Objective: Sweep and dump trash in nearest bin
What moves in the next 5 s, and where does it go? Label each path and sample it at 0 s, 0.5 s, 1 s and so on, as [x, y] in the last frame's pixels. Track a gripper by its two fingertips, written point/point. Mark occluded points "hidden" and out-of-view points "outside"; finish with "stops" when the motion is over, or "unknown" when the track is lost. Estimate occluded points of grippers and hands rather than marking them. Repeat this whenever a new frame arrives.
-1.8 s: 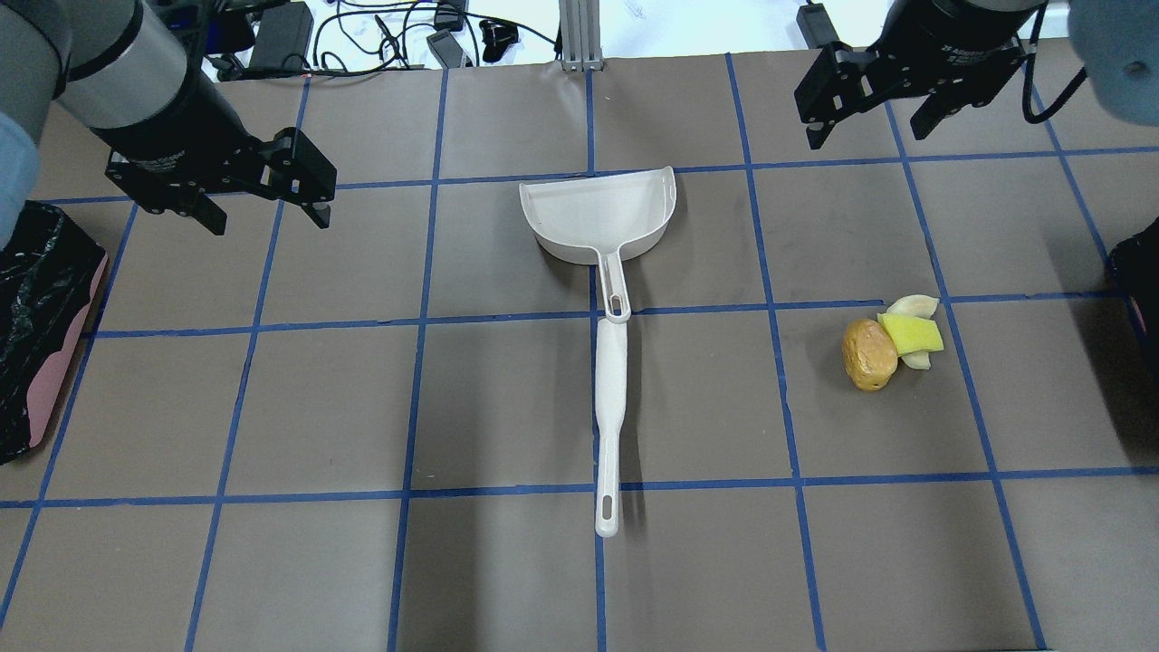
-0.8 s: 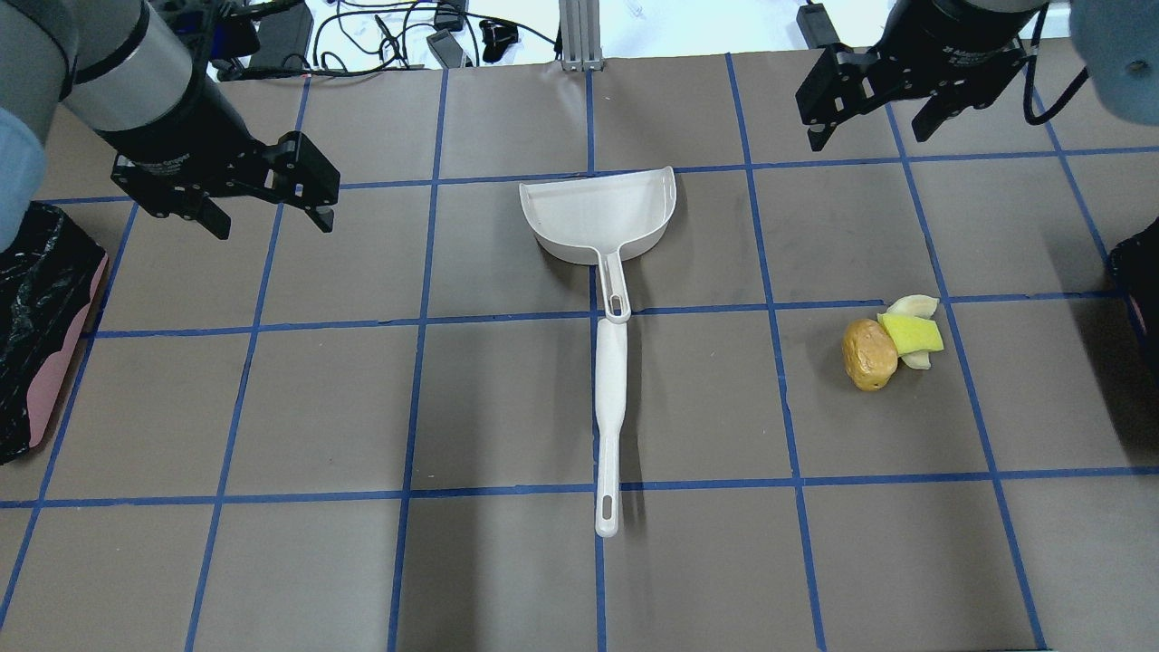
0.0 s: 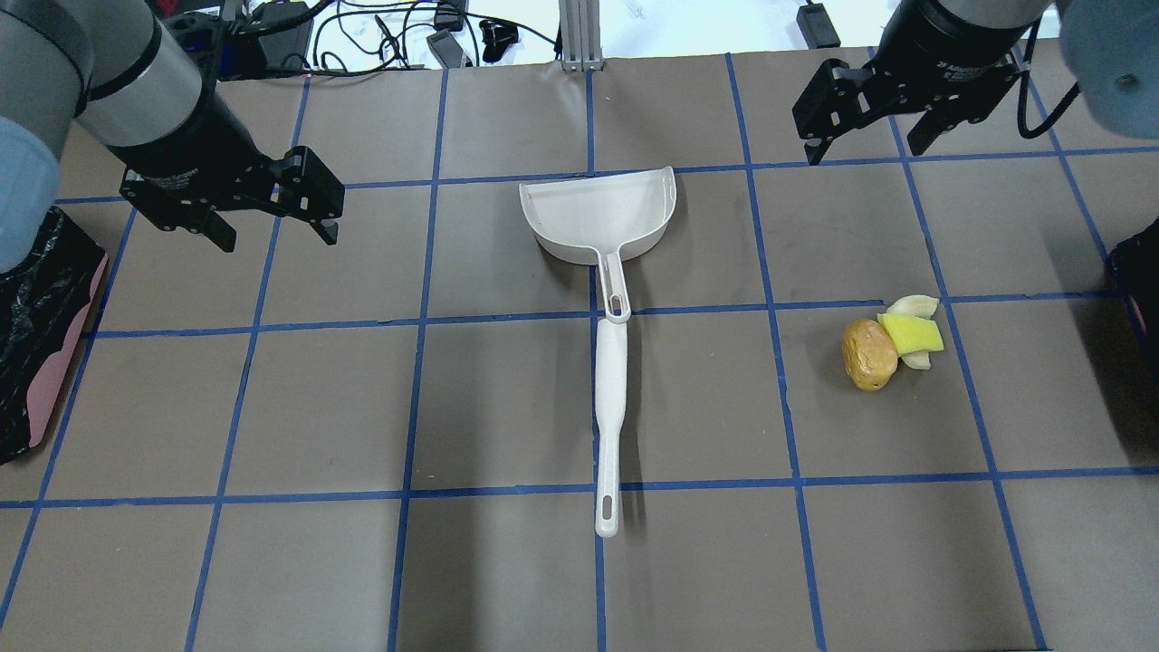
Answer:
white dustpan: [599, 221] [599, 221] [599, 221] [599, 221] [599, 221] [599, 221] [599, 221] [599, 221] [594, 224] [639, 217] [705, 206]
white hand brush: [610, 418] [610, 418] [610, 418] [610, 418] [610, 418] [610, 418] [610, 418] [610, 418] [617, 417] [606, 389] [587, 350]
robot's left gripper: [236, 244]/[330, 237] [323, 311]/[411, 307] [420, 381]/[506, 385] [494, 450]/[575, 458] [530, 484]/[610, 493] [554, 488]/[630, 495] [573, 493]/[644, 500] [588, 498]/[633, 502] [601, 497]/[623, 499] [592, 491]/[614, 493] [570, 445]/[593, 445]
robot's right gripper: [812, 157]/[907, 149] [766, 197]/[849, 189] [687, 246]/[763, 237] [624, 278]/[696, 267] [601, 285]/[671, 276] [578, 303]/[646, 297] [578, 312]/[640, 306] [583, 317]/[639, 311] [599, 322]/[624, 319] [628, 296]/[654, 292] [740, 284]/[768, 276]

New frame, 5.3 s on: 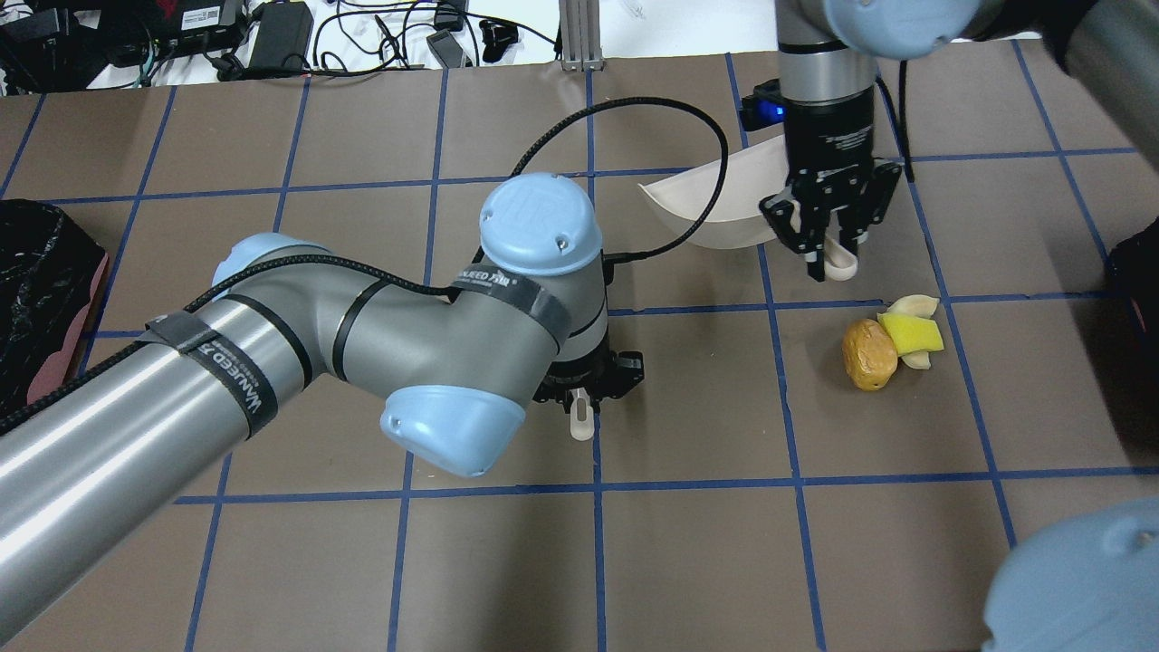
white dustpan: [739, 201] [852, 231] [947, 275] [1000, 291] [1053, 308] [1081, 315] [1078, 325] [1070, 335] [1068, 338] [1063, 341] [1053, 344]
white hand brush: [578, 330] [576, 314] [598, 321] [665, 330] [732, 339] [785, 353] [823, 376] [846, 390] [856, 392] [879, 391] [917, 385]
orange-brown bread roll: [869, 355] [869, 355] [869, 355] [869, 355] [869, 355] [869, 355] hidden hidden hidden [893, 352] [940, 354]
yellow-green sponge: [911, 333] [911, 333] [911, 333] [911, 333] [911, 333] [911, 333] [911, 333] hidden hidden [927, 328] [966, 317]
pale curved food scrap: [911, 328] [911, 328] [911, 328] [911, 328] [911, 328] [911, 328] hidden hidden hidden [924, 327] [956, 324]
robot's left gripper: [570, 409]/[593, 408] [590, 389]/[612, 383] [627, 394]/[649, 385] [698, 402]/[719, 393] [769, 405]/[789, 395] [823, 421]/[842, 409] [853, 438]/[872, 426] [883, 465]/[902, 453] [893, 464]/[913, 453] [898, 460]/[919, 450] [926, 441]/[948, 434]
robot's right gripper: [814, 281]/[842, 271] [994, 303]/[1016, 287] [1153, 326]/outside outside outside outside outside outside outside outside outside

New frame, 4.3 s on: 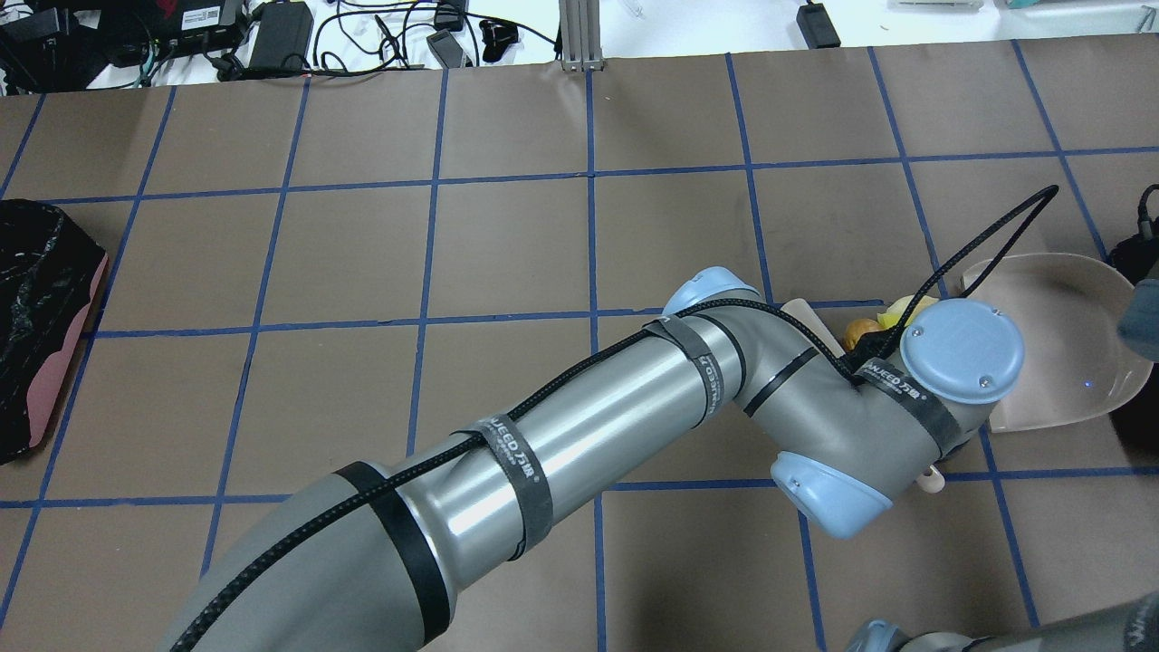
white dustpan: [1067, 340] [1057, 343] [1048, 345] [1038, 348] [1036, 348] [1034, 348] [1038, 345] [1051, 328] [1088, 292] [1149, 264] hidden
white hand brush: [862, 393] [901, 388] [939, 382] [978, 377] [985, 385] [938, 390] [857, 362] [765, 317] [674, 281] [605, 303] [586, 339]
orange-brown bread roll: [873, 351] [920, 353] [967, 355] [1014, 357] [1017, 360] hidden hidden [1020, 347] [1066, 311] [1144, 286] hidden
yellow-green sponge: [911, 333] [950, 322] [988, 311] [1027, 299] [1026, 300] hidden hidden [1027, 287] [1054, 255] hidden hidden
pale curved food scrap: [911, 328] [942, 325] [974, 323] [1006, 321] [1006, 324] hidden hidden [1002, 301] [1048, 260] [1134, 230] hidden
robot's left gripper: [896, 463]/[915, 452] [912, 446]/[934, 439] [944, 439]/[967, 435] [981, 460]/[1006, 459] [999, 479]/[1025, 477] [947, 466]/[971, 462] [888, 459]/[911, 455] [764, 387]/[787, 385] [659, 363]/[682, 361] [594, 386]/[617, 386] [566, 424]/[589, 425]

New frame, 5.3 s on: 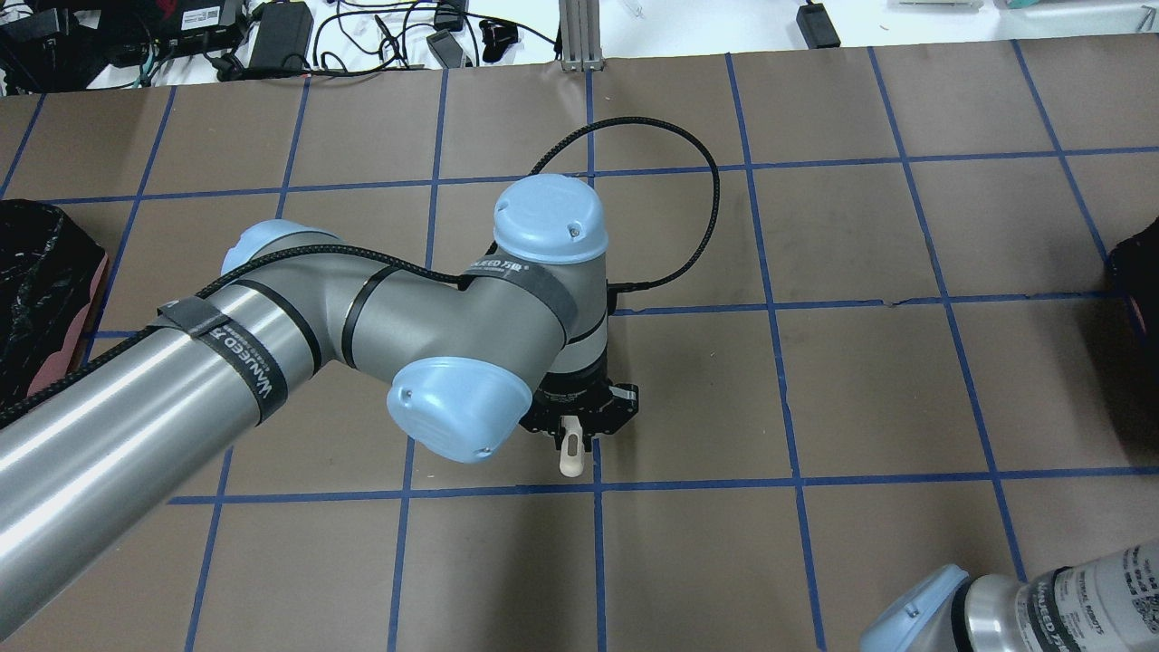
white hand brush: [579, 359] [585, 385] [587, 399] [594, 412] [594, 411] [591, 406] [588, 399] stops
robot's left gripper: [562, 443]/[585, 443] [570, 468]/[593, 468] [572, 482]/[594, 483] [579, 493]/[601, 495] [578, 492]/[601, 494] [576, 487]/[599, 488] [576, 480]/[599, 481] [568, 475]/[591, 475] stops

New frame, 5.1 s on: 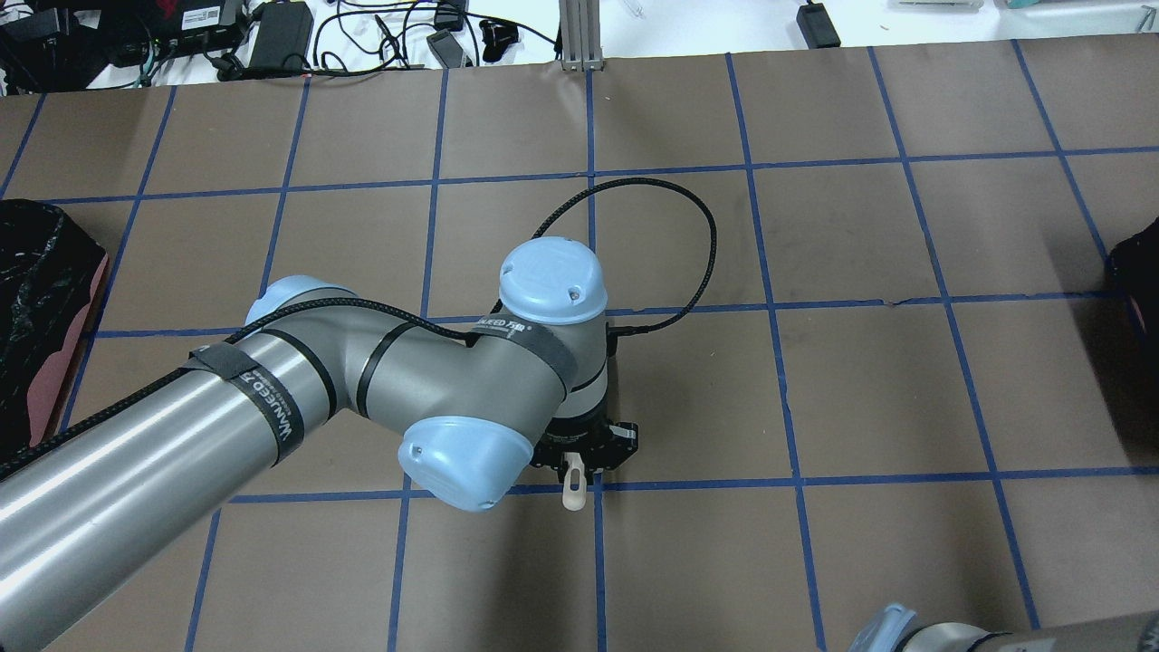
white dustpan: hidden [1144, 173] [1089, 170] [1021, 175] [952, 178] [876, 170] [783, 140] [691, 113] [619, 125] [593, 164] [586, 194]
robot's left gripper: [564, 477]/[587, 477] [557, 479]/[595, 479] [550, 457]/[605, 457] [494, 349]/[579, 347] [413, 258]/[503, 253] [341, 234]/[435, 235] [306, 233]/[399, 245] [310, 235]/[403, 245] [297, 229]/[391, 237] [283, 235]/[376, 245] [279, 241]/[373, 250]
robot's right gripper: outside outside outside outside [1052, 280]/[1083, 270] [942, 262]/[973, 255] [831, 215]/[859, 209] [719, 202]/[747, 198] [633, 220]/[659, 216] [602, 252]/[627, 248] [596, 275]/[622, 272]

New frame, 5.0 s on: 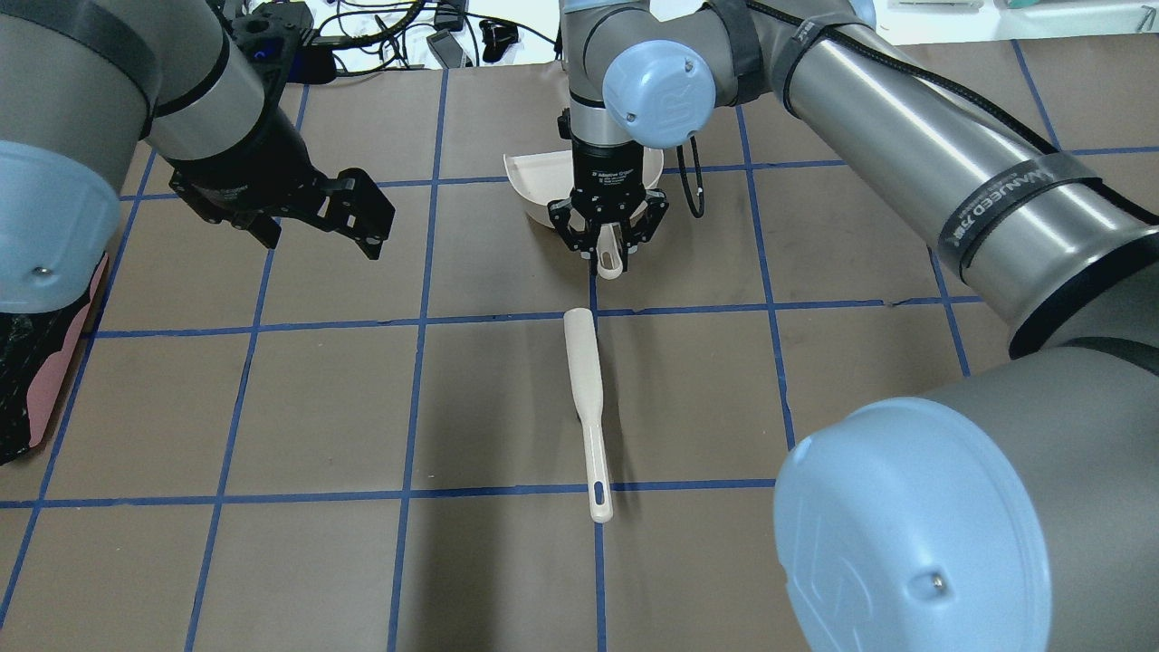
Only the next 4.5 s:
white dustpan: [587, 194] [581, 201] [578, 208] [578, 212] stops
robot's left gripper: [279, 240]/[373, 250] [271, 246]/[367, 255] [265, 260]/[362, 269] [266, 265]/[363, 274] [269, 268]/[366, 277] [270, 265]/[366, 274] [267, 249]/[363, 259] [268, 220]/[363, 227] [269, 226]/[364, 234] [269, 232]/[364, 239]
robot's right gripper: [596, 274]/[622, 271] [587, 284]/[612, 281] [585, 288]/[611, 284] [585, 294]/[610, 291] [584, 296]/[609, 293] [566, 286]/[627, 282] [596, 217]/[671, 218] [697, 154]/[789, 164] [816, 99]/[920, 114] [821, 117]/[924, 125]

